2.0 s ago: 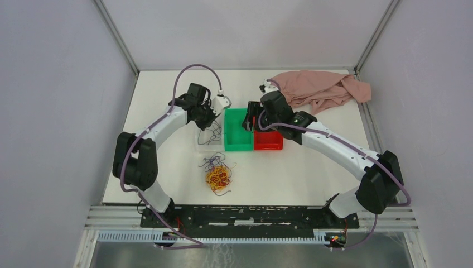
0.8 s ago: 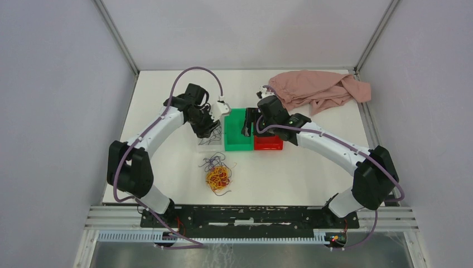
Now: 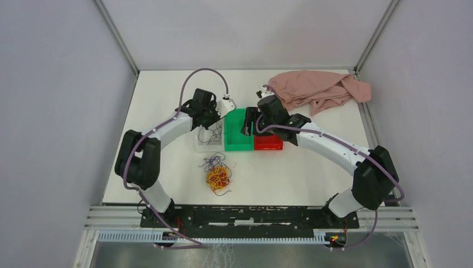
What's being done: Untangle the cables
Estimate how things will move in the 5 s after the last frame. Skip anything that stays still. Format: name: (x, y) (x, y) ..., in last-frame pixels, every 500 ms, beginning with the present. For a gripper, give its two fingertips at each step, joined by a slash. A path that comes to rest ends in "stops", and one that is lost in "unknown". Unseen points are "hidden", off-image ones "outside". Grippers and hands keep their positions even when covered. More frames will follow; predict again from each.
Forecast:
purple cable: (213, 162) (213, 162) (213, 162) (213, 162) (213, 162) (212, 165) (206, 171) (204, 175) (206, 166) (205, 153) (209, 151)
purple cable: (220, 172) (220, 172) (220, 172) (220, 172) (220, 172) (218, 174) (213, 178) (211, 180) (211, 173) (211, 159) (215, 160)
yellow cable: (218, 178) (218, 178) (218, 178) (218, 178) (218, 178) (217, 180) (214, 183) (214, 183) (214, 175) (214, 163) (212, 166)
red cable: (218, 178) (218, 178) (218, 178) (218, 178) (218, 178) (217, 179) (215, 183) (215, 184) (215, 176) (214, 163) (212, 167)
robot's left gripper: (213, 121)/(213, 121) (208, 101)/(217, 116) (206, 106)/(215, 123) (197, 115)/(205, 132) (194, 132)/(201, 150) (197, 143)/(203, 161) (201, 149)/(203, 166) (205, 157)/(206, 161) (210, 153)/(210, 153) (210, 138)/(210, 138) (212, 139)/(212, 139)
robot's right gripper: (243, 130)/(256, 130) (241, 131)/(256, 131) (235, 139)/(251, 138) (216, 164)/(227, 160) (216, 162)/(217, 161) (213, 160)/(213, 160) (208, 161)/(208, 161) (207, 161)/(207, 161) (207, 158)/(211, 155) (223, 140)/(232, 136) (210, 150)/(220, 144)

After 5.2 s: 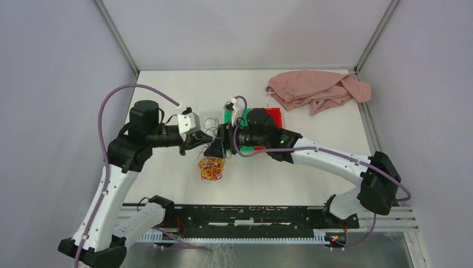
purple cable: (211, 150) (213, 147) (208, 143) (208, 117) (211, 109) (216, 112) (212, 117) (210, 122) (210, 129) (211, 134) (211, 134)
purple cable: (217, 161) (223, 163) (223, 168) (227, 170) stops
yellow cable: (211, 168) (216, 171) (221, 178) stops
red cable: (211, 169) (215, 171) (219, 177) stops
robot's left gripper: (213, 139)/(213, 139) (212, 132)/(212, 132) (210, 117)/(210, 117) (200, 83)/(200, 83) (199, 79)/(199, 79) (213, 90)/(213, 90) (209, 90)/(209, 90) (209, 100)/(209, 100) (209, 110)/(209, 110) (208, 128)/(208, 128) (206, 116)/(213, 132)
robot's right gripper: (205, 153)/(214, 147) (204, 148)/(214, 143) (213, 159)/(223, 155) (221, 166)/(230, 163) (223, 154)/(238, 148) (248, 129)/(267, 127) (253, 129)/(272, 127) (255, 133)/(274, 131) stops

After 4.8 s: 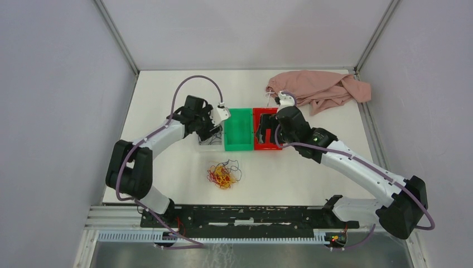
purple cable: (228, 170) (228, 170) (228, 170) (226, 170) (219, 168) (212, 166) (210, 171) (209, 174) (211, 169) (212, 160) (209, 150)
yellow cable: (222, 176) (222, 176) (222, 176) (222, 176) (223, 174) (223, 173) (218, 177) (215, 180) (215, 177) (211, 171) (206, 163)
red cable: (219, 175) (219, 175) (219, 175) (219, 175) (220, 174) (221, 173) (217, 177) (215, 180) (215, 177) (211, 171) (206, 163)
robot's left gripper: (206, 122)/(212, 135) (205, 105)/(213, 124) (200, 109)/(210, 130) (199, 117)/(210, 138) (203, 131)/(210, 152) (207, 135)/(210, 156) (202, 150)/(204, 170) (199, 166)/(199, 182) (201, 168)/(201, 168) (203, 146)/(203, 146) (201, 141)/(201, 141)
robot's right gripper: (257, 134)/(276, 132) (247, 140)/(264, 139) (235, 163)/(246, 162) (234, 155)/(234, 155) (226, 143)/(226, 143) (212, 143)/(212, 143) (225, 155)/(235, 150) (230, 155)/(240, 151) (231, 154)/(239, 151) (219, 152)/(232, 147) (208, 152)/(221, 147)

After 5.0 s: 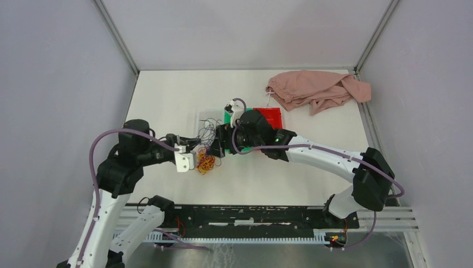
purple cable: (211, 132) (211, 132) (211, 132) (211, 132) (211, 132) (211, 132) (210, 131) (207, 124) (207, 116) (209, 121) (209, 121)
purple cable: (209, 150) (206, 141) (189, 117) (151, 84) (141, 29) (171, 86) (199, 80) (193, 88) (201, 91) (203, 96) (209, 108)
clear plastic bin: (210, 131) (210, 131) (210, 131) (210, 131) (210, 131) (210, 131) (209, 130) (206, 122) (205, 115) (209, 120) (209, 120)
green plastic bin: (239, 130) (239, 130) (239, 130) (239, 130) (239, 130) (239, 130) (238, 129) (235, 123) (234, 117) (238, 121) (238, 121)
red plastic bin: (268, 129) (268, 129) (268, 129) (268, 129) (268, 129) (268, 129) (268, 128) (264, 123) (262, 121) (266, 122) (266, 122)
robot's left gripper: (201, 140)/(201, 140) (198, 122)/(198, 122) (175, 85)/(175, 85) (119, 20)/(119, 20) outside (157, 37)/(157, 37) (180, 50)/(180, 50) (185, 55)/(185, 55) (194, 61)/(194, 61) (198, 58)/(198, 58) (206, 78)/(206, 78)
robot's right gripper: (207, 152)/(221, 147) (197, 150)/(211, 145) (196, 154)/(209, 149) (197, 156)/(210, 150) (203, 161)/(216, 155) (227, 130)/(239, 127) (224, 123)/(229, 122) (224, 114)/(225, 114) (225, 108)/(227, 108) (228, 106)/(240, 109) (241, 100)/(256, 105)

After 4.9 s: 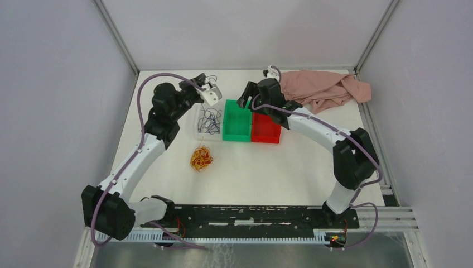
purple cable: (208, 107) (210, 121) stops
yellow cable: (201, 158) (201, 158) (201, 158) (201, 158) (203, 159) (204, 159) (206, 160) (213, 163) stops
red cable: (202, 158) (202, 158) (202, 158) (202, 158) (203, 159) (205, 159) (206, 160) (213, 163) stops
robot's left gripper: (205, 75)/(205, 75) (211, 98)/(211, 98) (211, 111)/(211, 111) (210, 93)/(215, 110) (197, 103)/(203, 123) (180, 128)/(189, 143) (182, 131)/(190, 147) (199, 155)/(202, 170) (203, 155)/(207, 165) (205, 156)/(206, 158) (206, 156)/(208, 160)
robot's right gripper: (239, 101)/(253, 106) (259, 102)/(273, 107) (263, 106)/(277, 112) (264, 106)/(277, 112) (253, 113)/(268, 118) (198, 151)/(211, 147) (212, 160)/(213, 159) (223, 163)/(223, 163) stops

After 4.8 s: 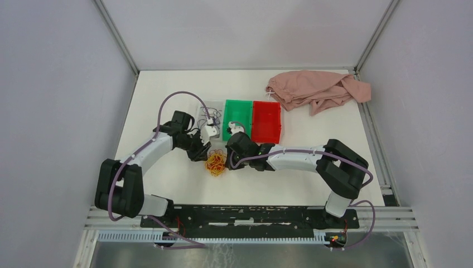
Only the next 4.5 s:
yellow cable: (216, 163) (216, 160) (199, 125) (183, 90) (156, 64) (126, 59) (116, 70) (151, 95) (184, 117) (184, 127)
red cable: (216, 163) (217, 161) (202, 127) (187, 94) (166, 67) (134, 75) (123, 99) (161, 115) (197, 125) (194, 127)
robot's left gripper: (206, 155)/(207, 159) (204, 148)/(204, 148) (188, 114)/(188, 114) (147, 54)/(147, 54) (98, 5)/(98, 5) outside (89, 6)/(89, 6) (146, 52)/(146, 52) (171, 71)/(171, 71) (171, 72)/(171, 72)
robot's right gripper: (226, 164)/(226, 164) (229, 163)/(229, 163) (241, 162)/(241, 162) (262, 171)/(262, 171) (281, 172)/(281, 172) (299, 173)/(299, 173) (300, 173)/(300, 173) (274, 144)/(277, 144) (240, 148)/(250, 143) (206, 165)/(213, 155)

